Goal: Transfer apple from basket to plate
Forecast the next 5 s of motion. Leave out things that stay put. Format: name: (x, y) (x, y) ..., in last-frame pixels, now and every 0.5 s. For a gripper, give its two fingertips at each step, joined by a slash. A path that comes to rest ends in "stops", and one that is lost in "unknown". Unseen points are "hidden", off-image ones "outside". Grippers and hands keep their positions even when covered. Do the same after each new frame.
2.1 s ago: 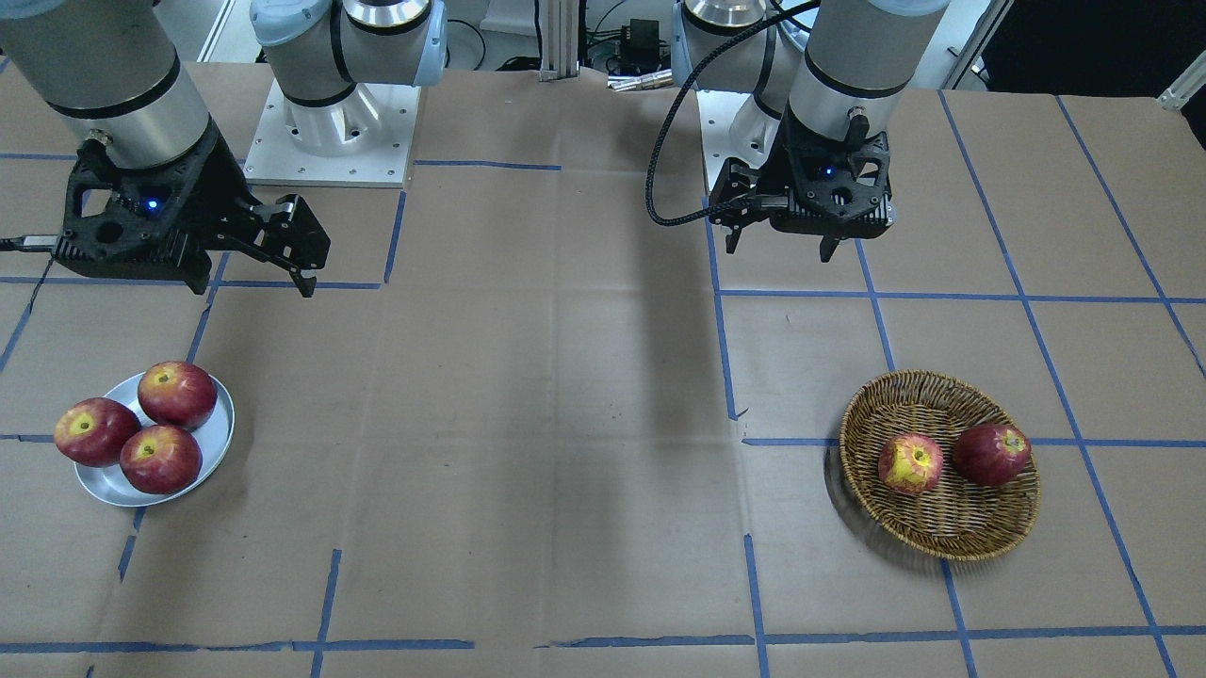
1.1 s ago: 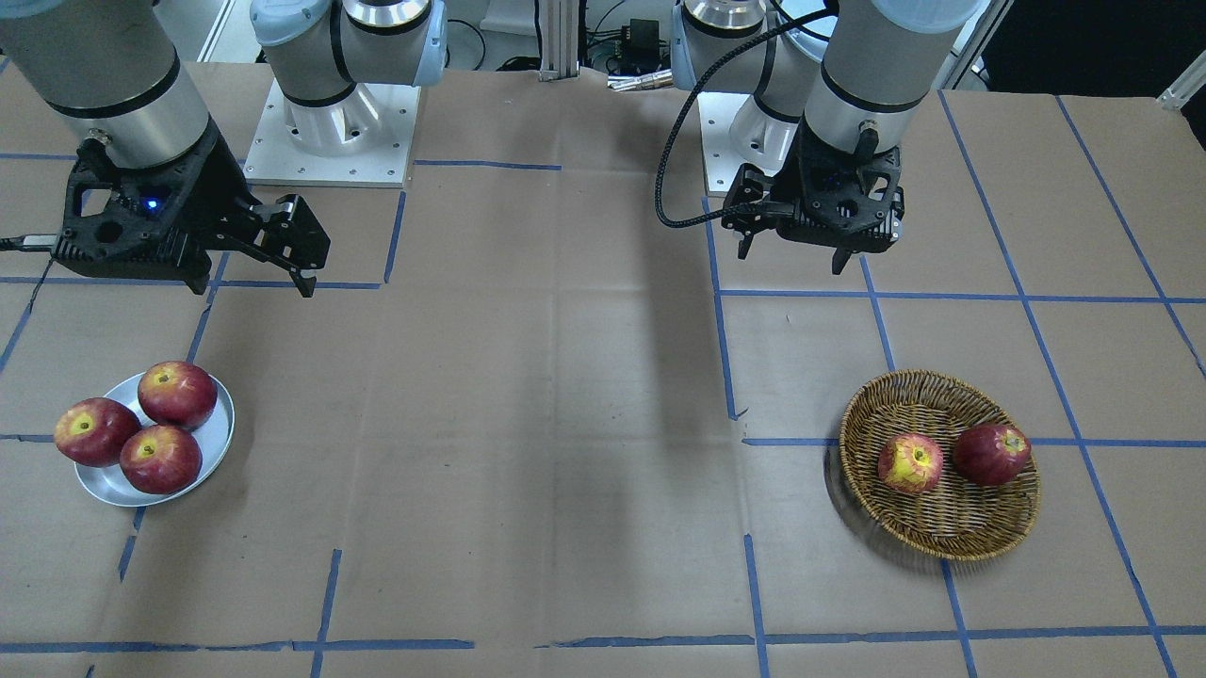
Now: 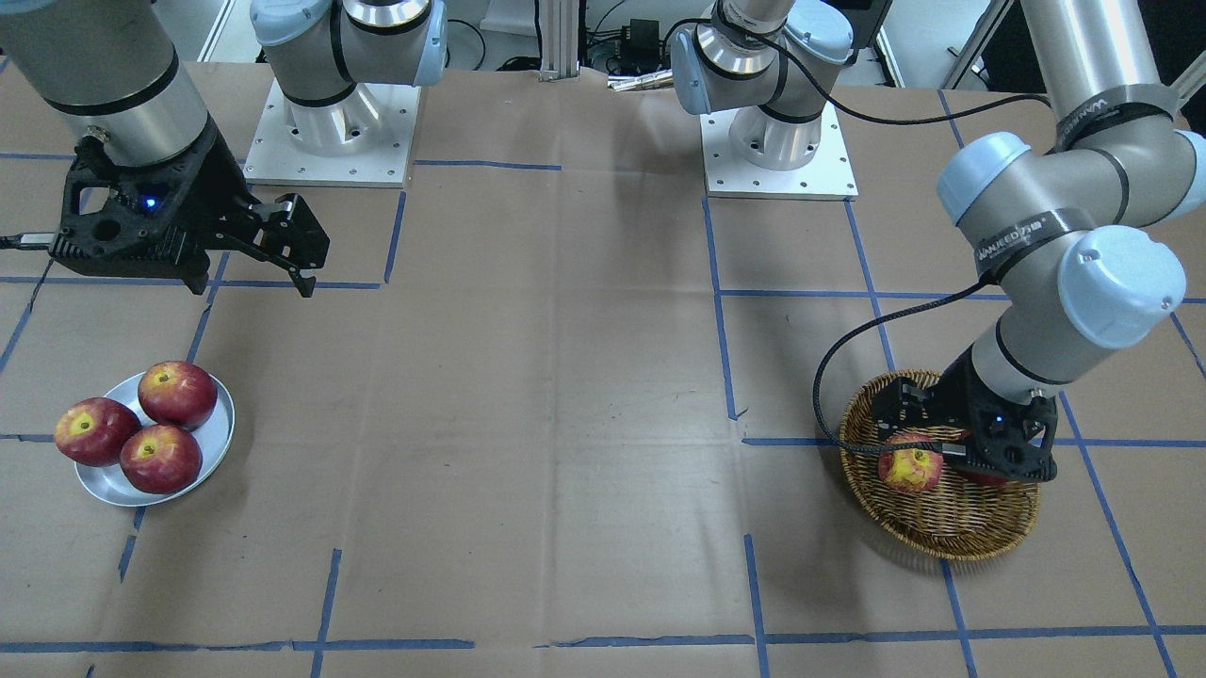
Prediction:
red-yellow apple: (910, 463) (910, 463) (910, 463) (910, 463) (878, 454) (796, 437) (712, 439) (628, 441) (563, 443) stops
robot's left gripper: (951, 448)/(877, 432) (937, 486)/(868, 469) (926, 476)/(860, 460) (922, 463)/(875, 452) (923, 451)/(884, 443) (787, 426)/(746, 422) (620, 416)/(581, 413) (584, 434)/(547, 430) (589, 433)/(531, 427) (646, 369)/(568, 360) (794, 269)/(708, 251)

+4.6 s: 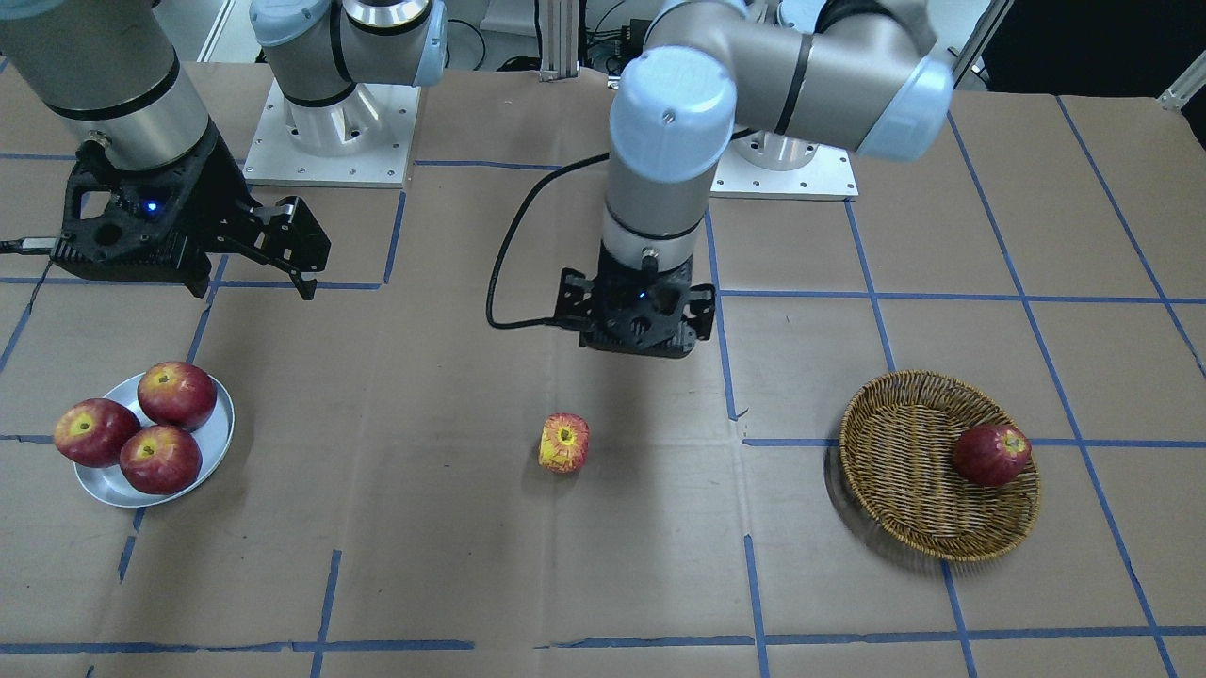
red-yellow apple: (563, 443) (563, 443) (563, 443) (563, 443) hidden hidden hidden (268, 395) (185, 388) (90, 384) (94, 392)
robot's left gripper: (664, 353)/(584, 343) (812, 260)/(725, 241) (841, 250)/(754, 230) (844, 254)/(757, 234) (841, 258)/(755, 238) stops
robot's right gripper: (308, 290)/(209, 288) (329, 311)/(231, 307) (491, 382)/(404, 375) (585, 436)/(510, 427) (590, 447)/(522, 439) (588, 449)/(523, 442) (572, 453)/(530, 448) (443, 424)/(396, 419) (190, 388)/(135, 390) (115, 382)/(66, 389) (147, 398)/(102, 404)

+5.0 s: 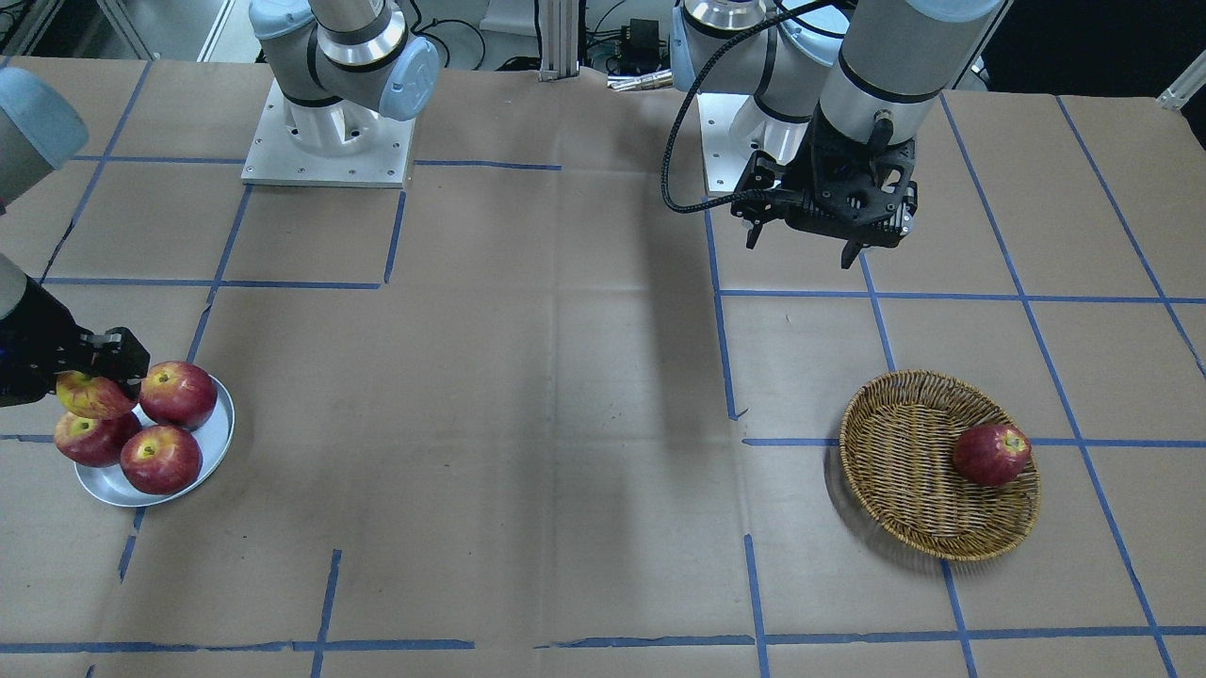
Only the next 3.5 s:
red-yellow apple: (94, 392) (103, 400) (111, 409) stops
robot's right gripper: (147, 397)/(101, 404) (151, 406)/(106, 412) (149, 406)/(76, 416) (112, 397)/(22, 407) (149, 341)/(52, 345) (288, 286)/(196, 279) (312, 278)/(219, 269) (312, 278)/(218, 270)

